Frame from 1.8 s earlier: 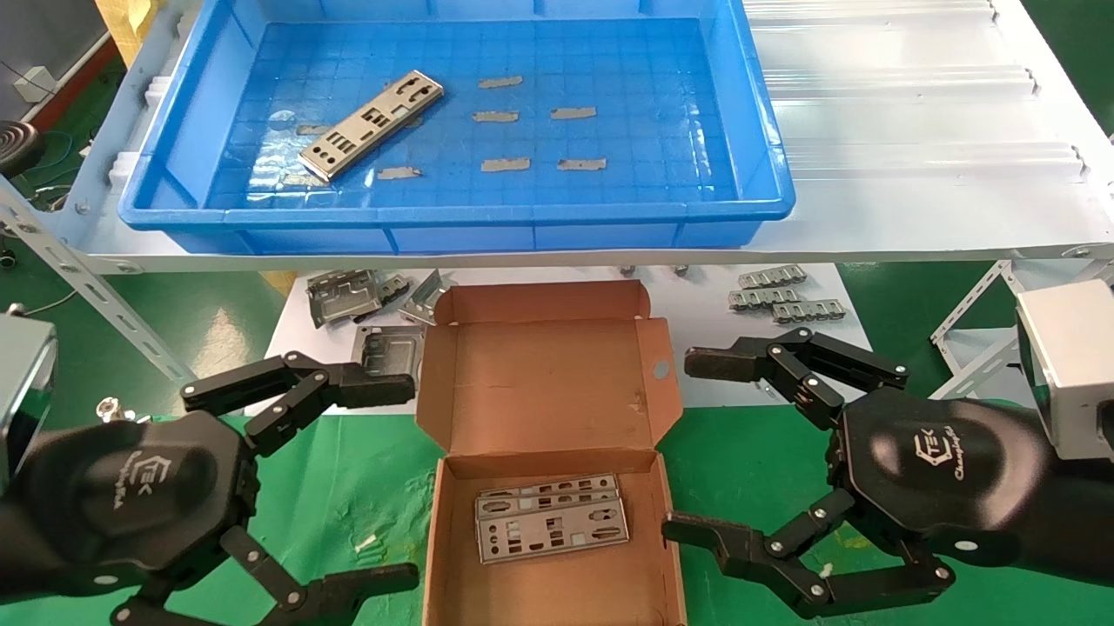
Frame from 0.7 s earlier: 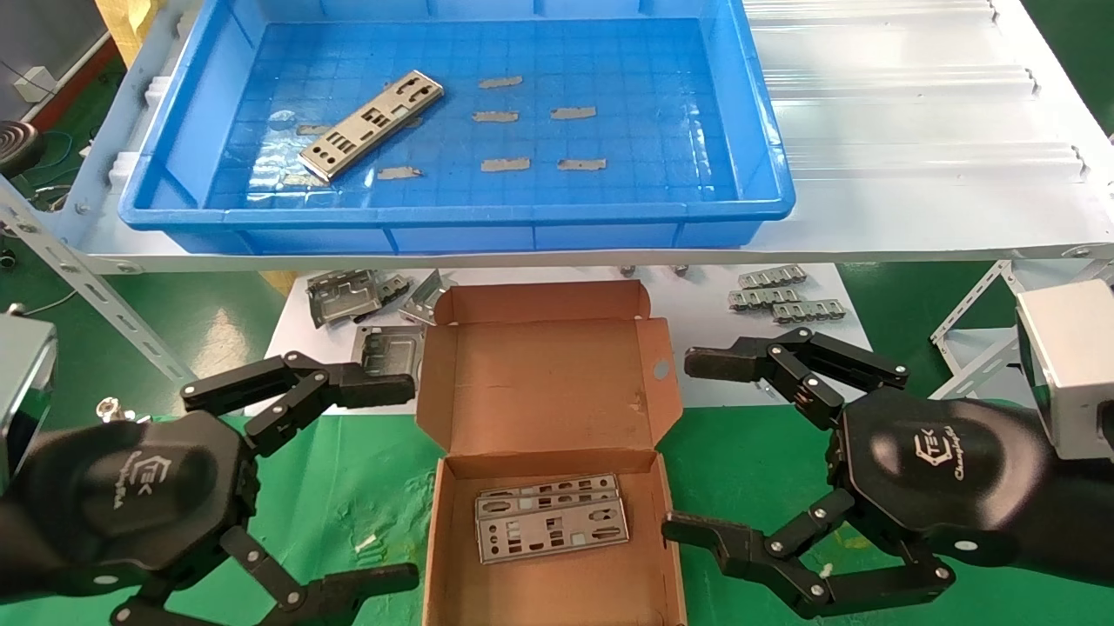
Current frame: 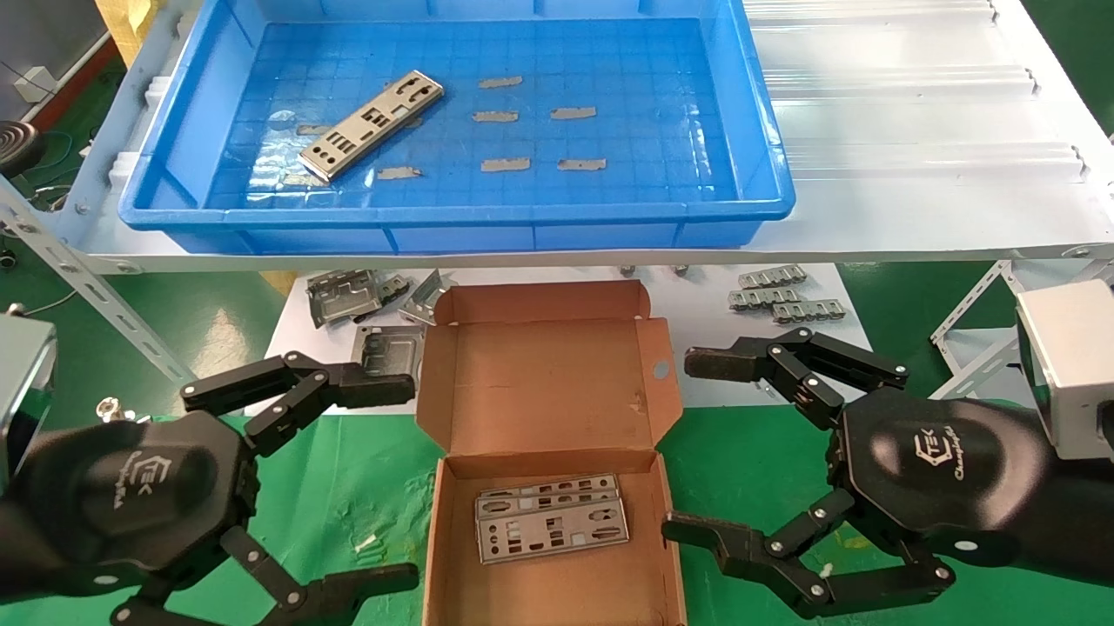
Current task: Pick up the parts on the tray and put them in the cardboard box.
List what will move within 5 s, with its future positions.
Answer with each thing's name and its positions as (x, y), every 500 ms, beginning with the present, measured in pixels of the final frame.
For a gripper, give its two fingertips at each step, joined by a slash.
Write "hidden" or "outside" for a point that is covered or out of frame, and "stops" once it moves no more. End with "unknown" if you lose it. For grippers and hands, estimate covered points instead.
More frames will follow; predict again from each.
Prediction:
robot's left gripper: (403, 559)/(402, 408) (403, 559)/(402, 408) (403, 559)/(402, 408) (403, 559)/(402, 408) (412, 451)/(399, 311) (441, 131)/(395, 52) (450, 112)/(402, 53) (445, 106)/(393, 58) (433, 99)/(377, 59) (441, 99)/(390, 66) (436, 94)/(404, 73)
robot's right gripper: (672, 527)/(683, 361) (670, 523)/(680, 363) (656, 498)/(666, 377) (645, 459)/(650, 406) (644, 437)/(645, 425) (644, 435)/(645, 427) (644, 435)/(645, 427) (644, 435)/(645, 427) (644, 440)/(646, 422) (647, 467)/(653, 400) (661, 507)/(671, 372)

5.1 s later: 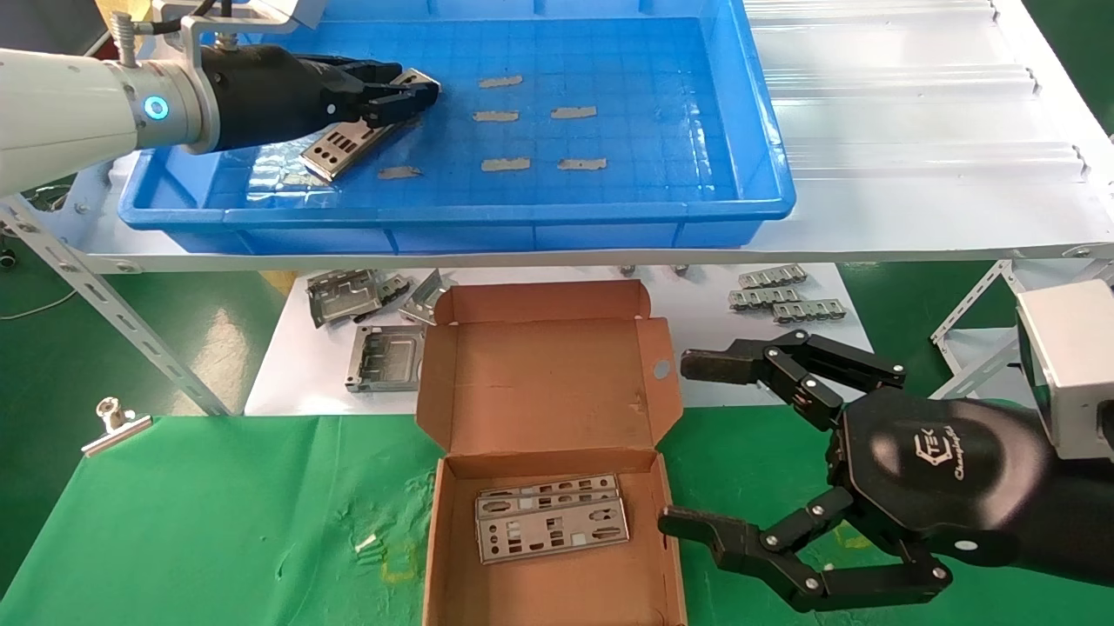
robot's left gripper: (434, 91)/(405, 72) (428, 74)/(405, 59) (433, 73)/(409, 57) (440, 83)/(411, 63) (437, 77)/(417, 64) (430, 67)/(425, 63) (429, 63)/(426, 61) (435, 67)/(429, 62) (438, 82)/(417, 66) (423, 78)/(401, 62) (420, 76)/(401, 62)

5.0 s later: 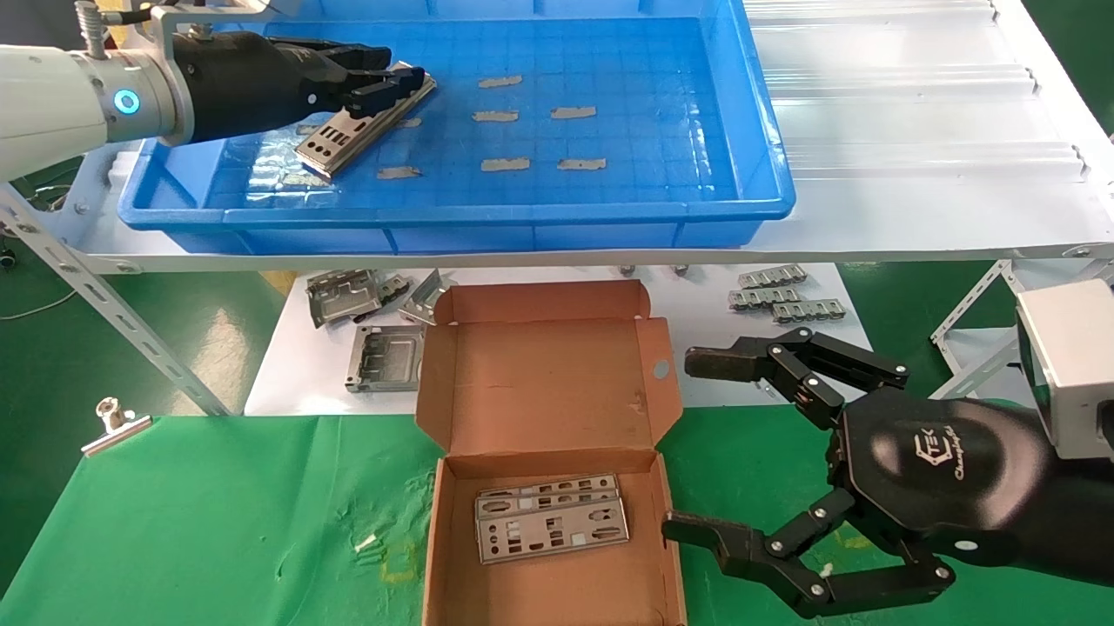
metal I/O shield plate: (366, 118) (366, 118) (366, 120) (367, 116) (367, 63) (404, 182) (450, 340) (538, 468) (545, 527) stops
robot's left gripper: (420, 76)/(401, 62) (426, 88)/(394, 65) (422, 93)/(393, 73) (416, 74)/(396, 60) (428, 27)/(408, 10) (470, 90)/(456, 63) (511, 315)/(506, 279) (583, 473)/(577, 442) (593, 531)/(589, 502) (591, 534)/(586, 497) (596, 557)/(584, 486)

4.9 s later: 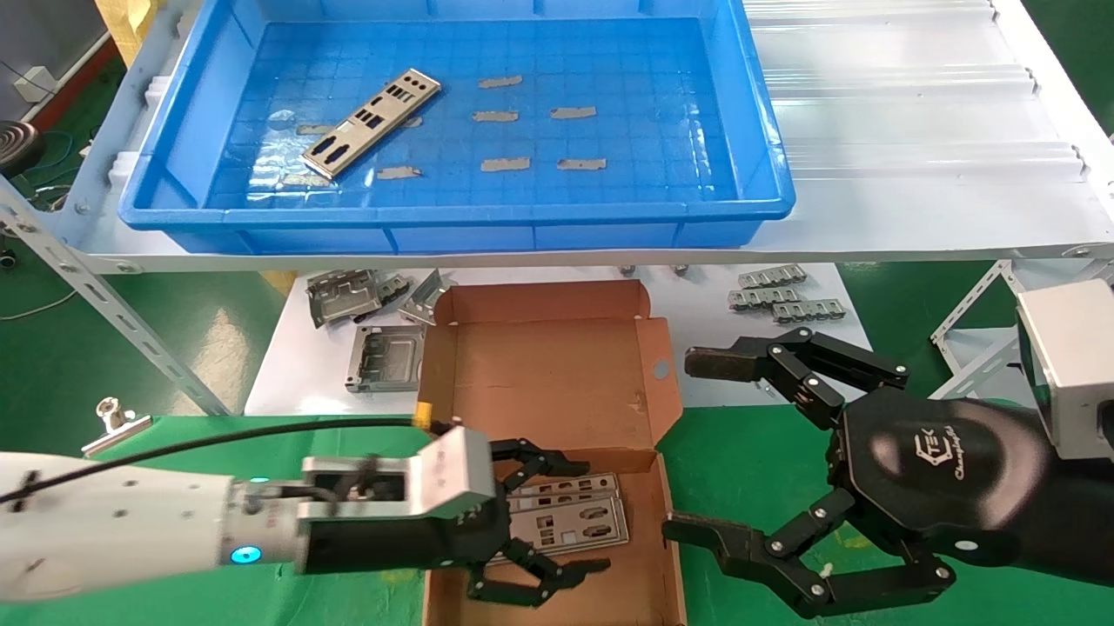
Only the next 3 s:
robot's left gripper: (597, 552)/(586, 488) (587, 567)/(572, 475) (557, 550)/(540, 449) (516, 534)/(500, 425) (467, 534)/(456, 410) (411, 554)/(409, 407) (397, 564)/(398, 409)

